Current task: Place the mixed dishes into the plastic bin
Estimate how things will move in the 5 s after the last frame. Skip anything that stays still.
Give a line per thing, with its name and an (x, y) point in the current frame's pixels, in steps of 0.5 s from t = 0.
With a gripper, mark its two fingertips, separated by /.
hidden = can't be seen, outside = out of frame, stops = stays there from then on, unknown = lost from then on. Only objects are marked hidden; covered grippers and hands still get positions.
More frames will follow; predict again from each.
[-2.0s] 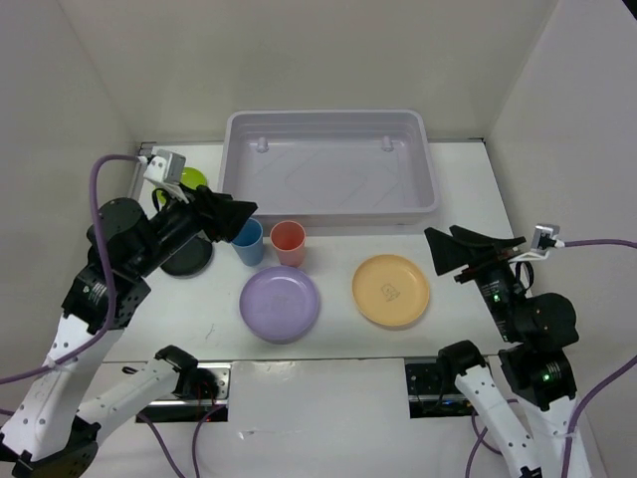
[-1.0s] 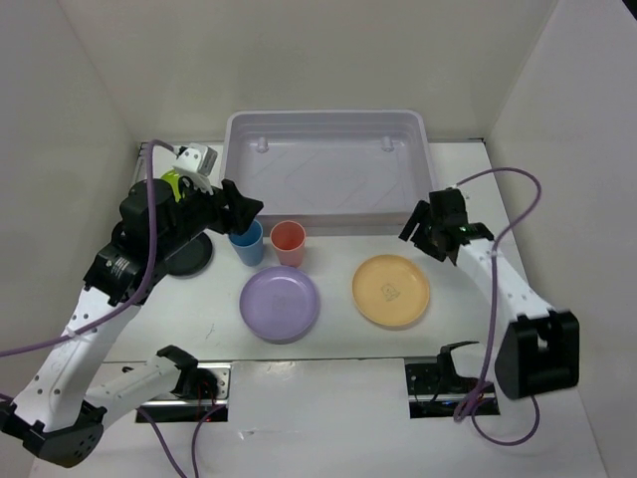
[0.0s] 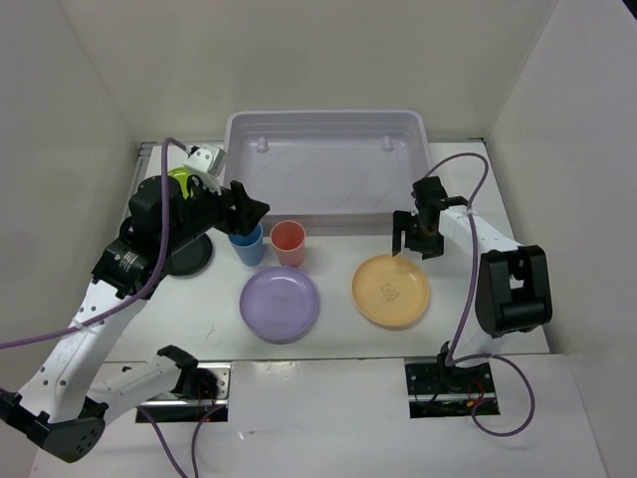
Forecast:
orange plate: (390, 290) (390, 290) (380, 281) (361, 266) (360, 264) (360, 257) (365, 253) (359, 238) (339, 184) (355, 178) (362, 168)
robot's right gripper: (396, 255)/(423, 257) (396, 258)/(420, 261) (390, 264)/(404, 265) (394, 264)/(395, 264) (394, 263)/(395, 263) (394, 254)/(395, 254) (403, 248)/(403, 248) (404, 251)/(404, 251) (375, 189)/(375, 189) (387, 183)/(387, 183) (396, 175)/(396, 175)

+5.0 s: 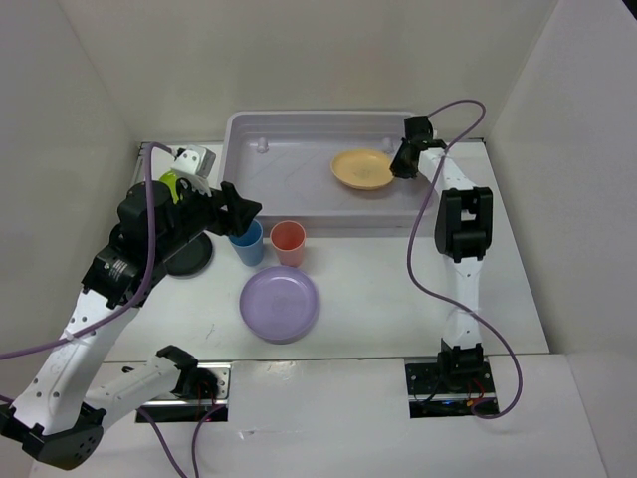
purple plate: (280, 304) (280, 304) (280, 304) (280, 304) (278, 303) (269, 306) (279, 289) (321, 193) (352, 124) (356, 150) (369, 157)
robot's left gripper: (234, 195)/(260, 204) (232, 195)/(258, 204) (225, 195)/(252, 204) (225, 200)/(252, 207) (220, 199)/(247, 206) (216, 200)/(244, 207) (215, 200)/(243, 207) (213, 200)/(241, 206) stops
robot's right gripper: (396, 175)/(396, 175) (397, 158)/(413, 167) (374, 137)/(398, 148) (339, 268)/(357, 272) (302, 319)/(318, 319) (299, 312)/(299, 312) (303, 319)/(303, 319) (319, 220)/(319, 220) (383, 147)/(383, 147) (384, 168)/(384, 168) (393, 177)/(393, 177)

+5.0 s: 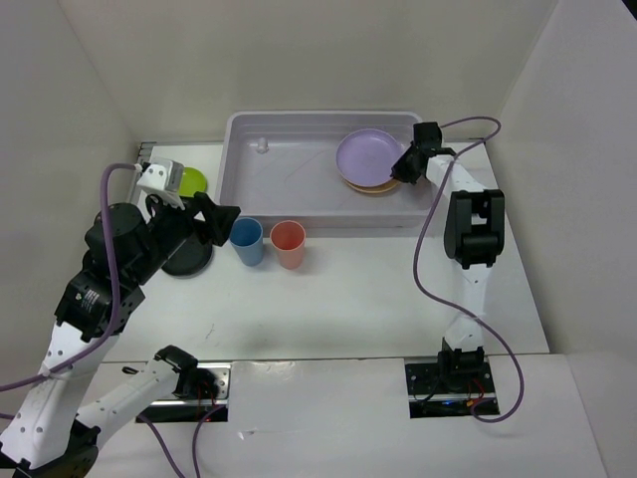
small black plate: (185, 252) (185, 252) (185, 252) (185, 252) (185, 252) (185, 252) (186, 251) (179, 237) (169, 193) (220, 127) (266, 144)
robot's left gripper: (209, 199)/(238, 206) (201, 182)/(232, 182) (171, 162)/(192, 150) (166, 250)/(176, 232) (185, 277)/(189, 260) (184, 285)/(185, 268) (184, 273)/(184, 261) (182, 269)/(182, 269) (149, 222)/(149, 222) (201, 147)/(201, 147) (260, 152)/(260, 152)
robot's right gripper: (393, 176)/(393, 176) (381, 163)/(399, 180) (385, 116)/(407, 133) (377, 136)/(400, 149) (373, 137)/(396, 149) (373, 133)/(395, 144) (374, 128)/(396, 139) (373, 125)/(395, 136) (367, 127)/(389, 138) (353, 124)/(375, 134) (355, 119)/(378, 130)

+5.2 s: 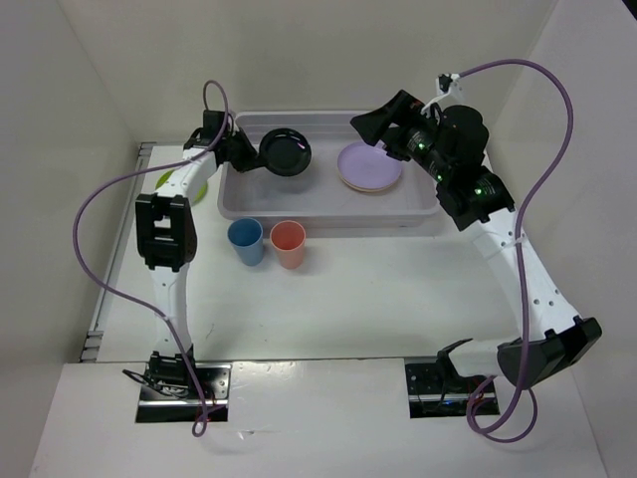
small black plate: (285, 151) (286, 164) (288, 171) stops
small green plate: (181, 187) (181, 187) (181, 187) (181, 187) (181, 187) (181, 187) (181, 187) (181, 187) (176, 178) (168, 163) (202, 114)
robot's left gripper: (266, 163)/(266, 163) (268, 176)/(268, 176) (265, 179)/(273, 173) (226, 138)/(235, 130) (171, 214)/(177, 196) (173, 226)/(177, 209) (167, 215)/(167, 198) (163, 206)/(164, 196) (164, 201)/(164, 201) (154, 184)/(154, 184) (181, 132)/(181, 132)
robot's right gripper: (354, 119)/(378, 130) (354, 120)/(378, 131) (354, 120)/(378, 131) (355, 120)/(379, 131) (359, 126)/(383, 137) (359, 128)/(383, 138) (356, 128)/(380, 138) (349, 124)/(374, 134) (345, 126)/(370, 135) (353, 125)/(378, 134) (362, 132)/(386, 140)

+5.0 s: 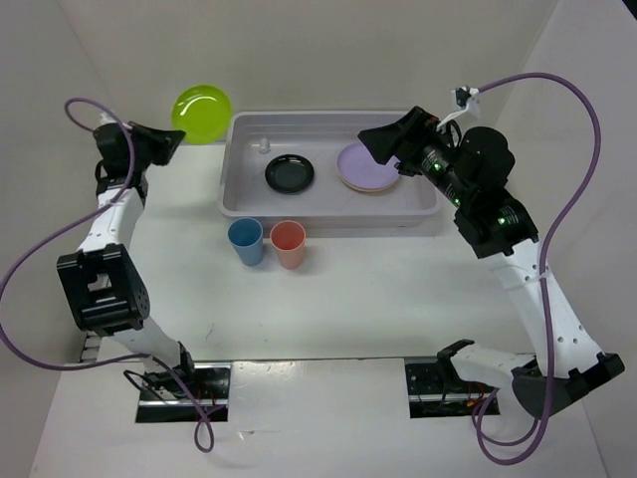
small green plate: (201, 114) (263, 129) (286, 152) (287, 165) (288, 170) stops
salmon pink cup: (289, 243) (289, 243) (289, 243) (289, 243) (289, 243) (289, 243) (289, 243) (287, 245) (299, 198) (315, 152) (327, 178)
robot's left gripper: (182, 132)/(182, 132) (241, 140)/(241, 140) (266, 158)/(266, 158) (265, 170)/(265, 170) (260, 172)/(271, 161) (222, 118)/(236, 105) (173, 135)/(190, 126) (173, 163)/(195, 154) (180, 176)/(203, 169) (192, 183)/(211, 179) (202, 205)/(219, 202)
robot's right gripper: (362, 132)/(386, 140) (369, 132)/(393, 140) (371, 132)/(395, 140) (372, 132)/(397, 140) (367, 136)/(392, 145) (297, 219)/(309, 220) (292, 228)/(308, 227) (298, 238)/(310, 238) (307, 227)/(307, 227) (339, 117)/(339, 117) (338, 163)/(338, 163)

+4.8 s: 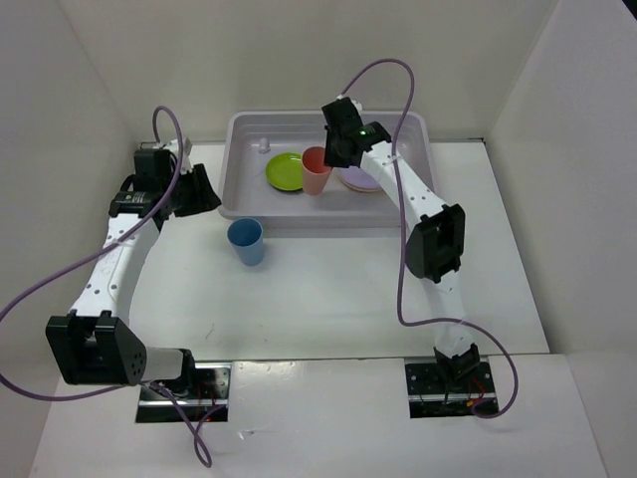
salmon pink cup: (317, 170) (342, 188) (346, 194) stops
blue cup: (247, 241) (247, 241) (247, 241) (247, 241) (250, 244) (259, 225) (286, 169) (297, 185) (308, 193) (313, 196) (313, 196)
robot's left gripper: (202, 205)/(219, 201) (209, 213)/(224, 210) (219, 216)/(230, 215) (224, 225)/(237, 225) (234, 236)/(234, 236) (242, 209)/(242, 209) (272, 163)/(272, 163) (283, 178)/(283, 178) (295, 186)/(295, 186) (286, 189)/(303, 192) (272, 165)/(301, 171)
robot's right gripper: (334, 163)/(334, 163) (359, 183)/(359, 183) (363, 193)/(363, 193) (352, 189)/(374, 191) (354, 162)/(379, 166) (362, 129)/(391, 135) (370, 128)/(400, 135) (372, 129)/(402, 136) (370, 130)/(400, 136) (368, 130)/(399, 137) (369, 133)/(405, 142)

